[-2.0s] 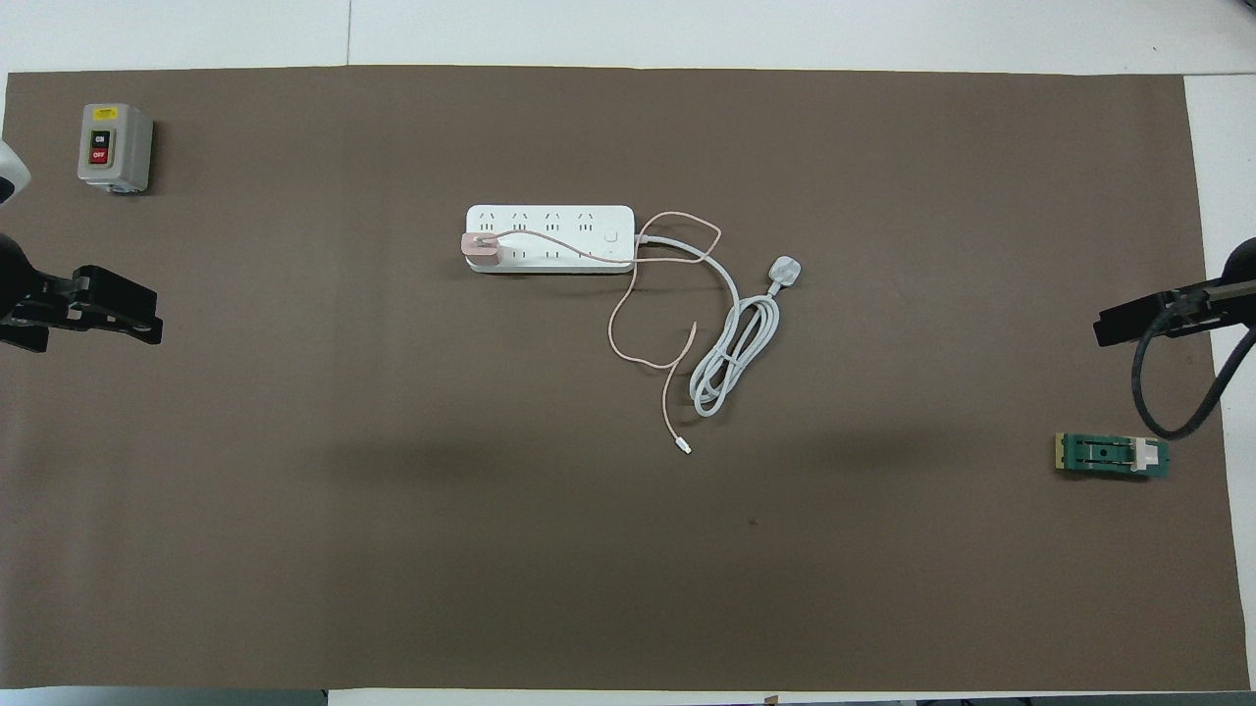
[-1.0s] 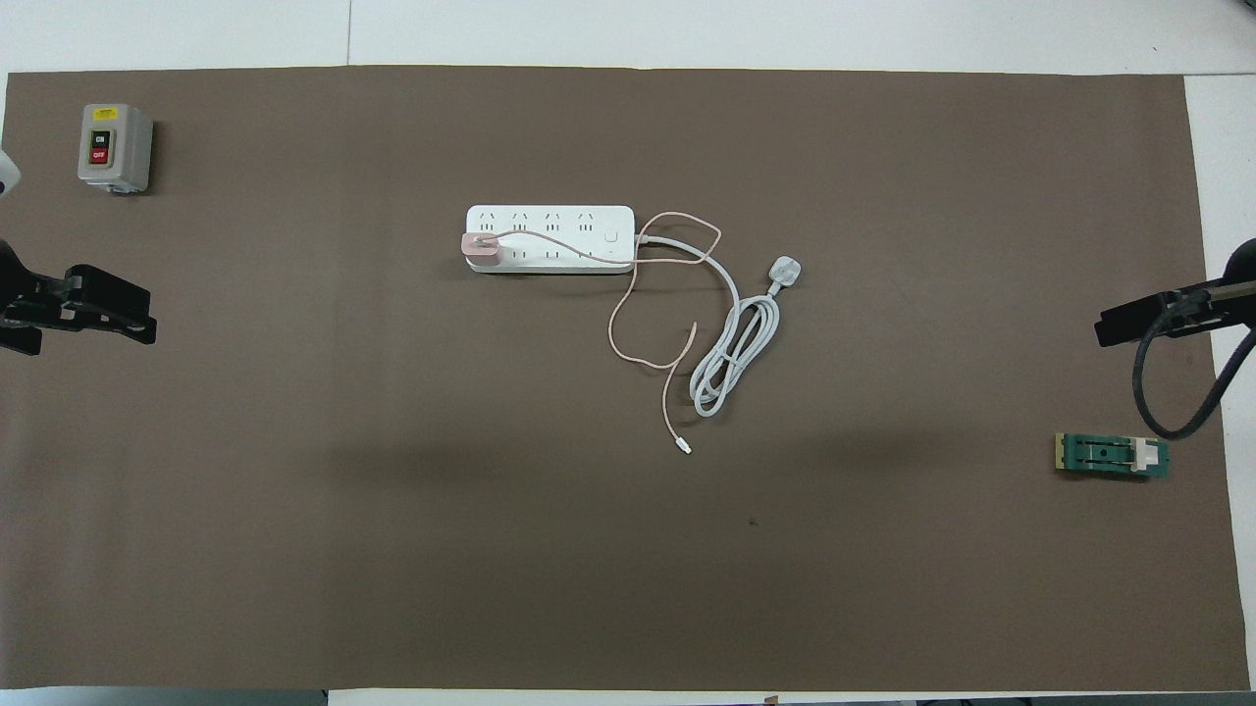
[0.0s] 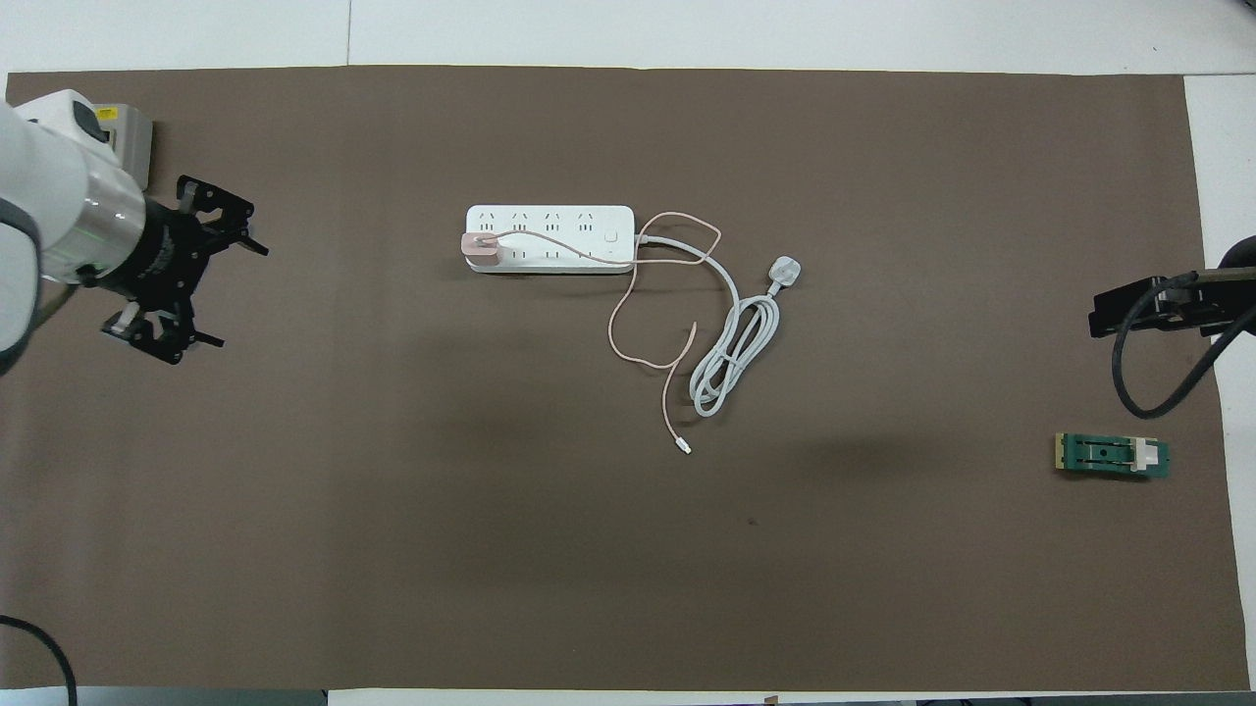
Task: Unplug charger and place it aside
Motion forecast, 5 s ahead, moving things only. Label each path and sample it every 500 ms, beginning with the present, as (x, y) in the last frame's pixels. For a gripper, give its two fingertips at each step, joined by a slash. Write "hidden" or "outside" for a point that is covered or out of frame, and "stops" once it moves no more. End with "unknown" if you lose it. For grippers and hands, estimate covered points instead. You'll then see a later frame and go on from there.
robot's left gripper: (258, 251)/(216, 335) (397, 225)/(396, 300) (459, 220)/(463, 288) (479, 211)/(484, 280) (485, 225)/(488, 269) (487, 247)/(487, 248) stops
robot's right gripper: (1201, 323)/(1098, 324) (1201, 333)/(1097, 315) (1123, 333)/(1040, 280) (913, 299)/(873, 220) (741, 266)/(727, 187) (681, 235)/(675, 160) (633, 274)/(622, 203) (631, 289)/(621, 223) (619, 283)/(610, 218) stops

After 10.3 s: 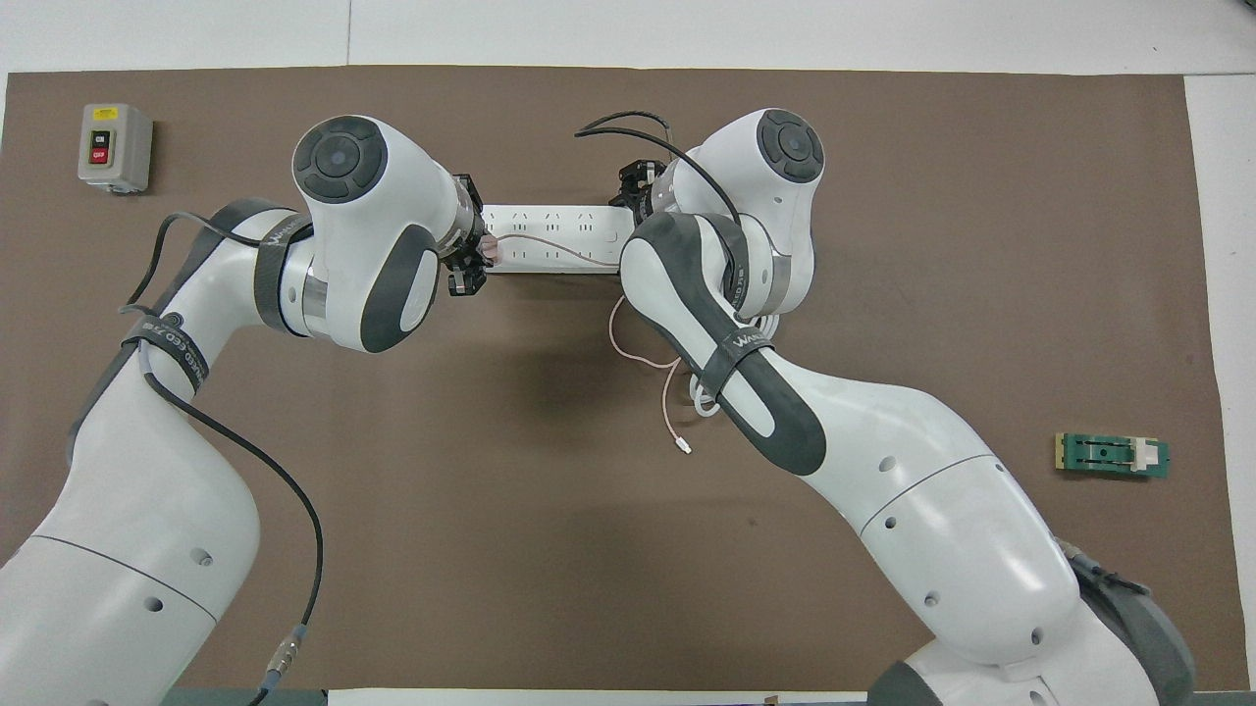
pink charger: (481, 247) (481, 247) (458, 242) (356, 247) (168, 303) (73, 349) (160, 348) (233, 347) stops
robot's left gripper: (487, 247)/(487, 249) (484, 248)/(484, 250) (457, 243)/(457, 244) (336, 241)/(336, 243) (151, 294)/(150, 295) (65, 337)/(64, 338) (128, 303)/(74, 336) (135, 291)/(38, 333) (128, 332)/(12, 365) (143, 360)/(30, 388) (156, 350)/(45, 375)
robot's right gripper: (625, 267)/(616, 206) (624, 267)/(616, 206) (624, 268)/(616, 206) (624, 268)/(616, 206) (626, 265)/(618, 199) (677, 238)/(660, 164) (897, 230)/(842, 165) (1095, 223)/(1003, 195) (1140, 274)/(1041, 268) (1139, 299)/(1041, 293) (1152, 313)/(1054, 309)

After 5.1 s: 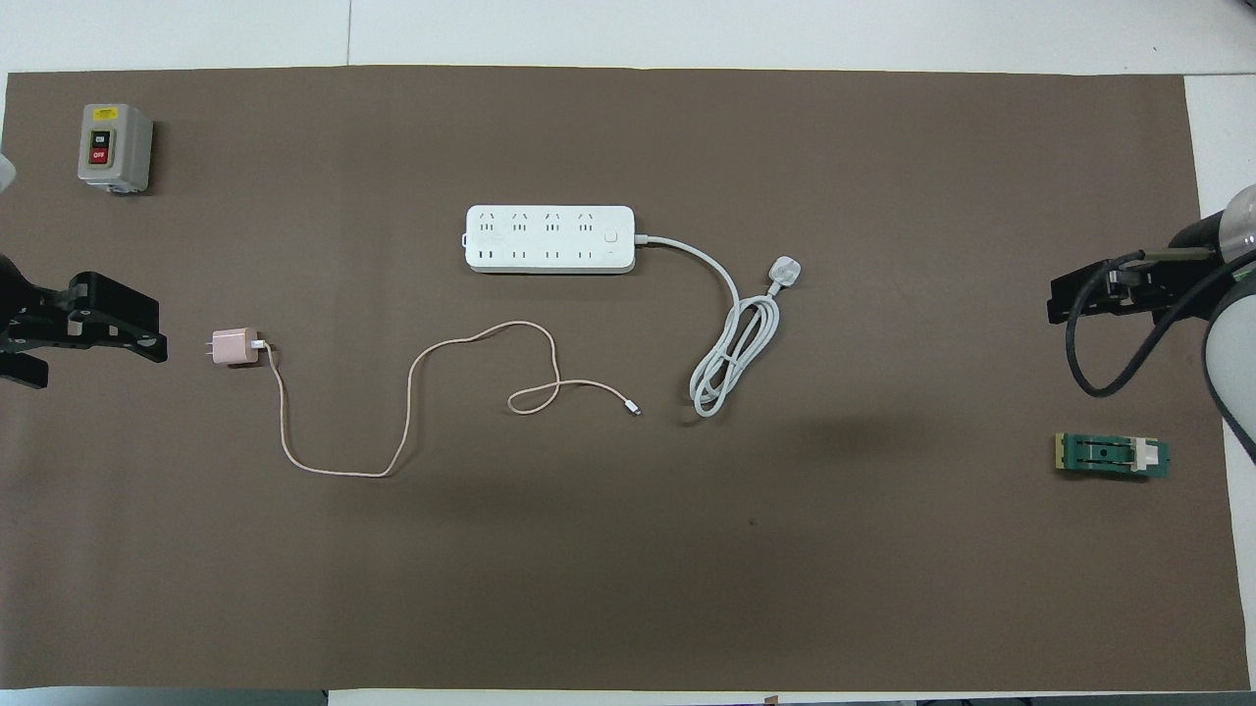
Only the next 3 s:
robot's left gripper: (156, 350)/(45, 375) (157, 342)/(46, 366) (149, 316)/(44, 341) (191, 322)/(107, 345) (110, 350)/(3, 374) (147, 348)/(38, 366) (149, 343)/(40, 360)

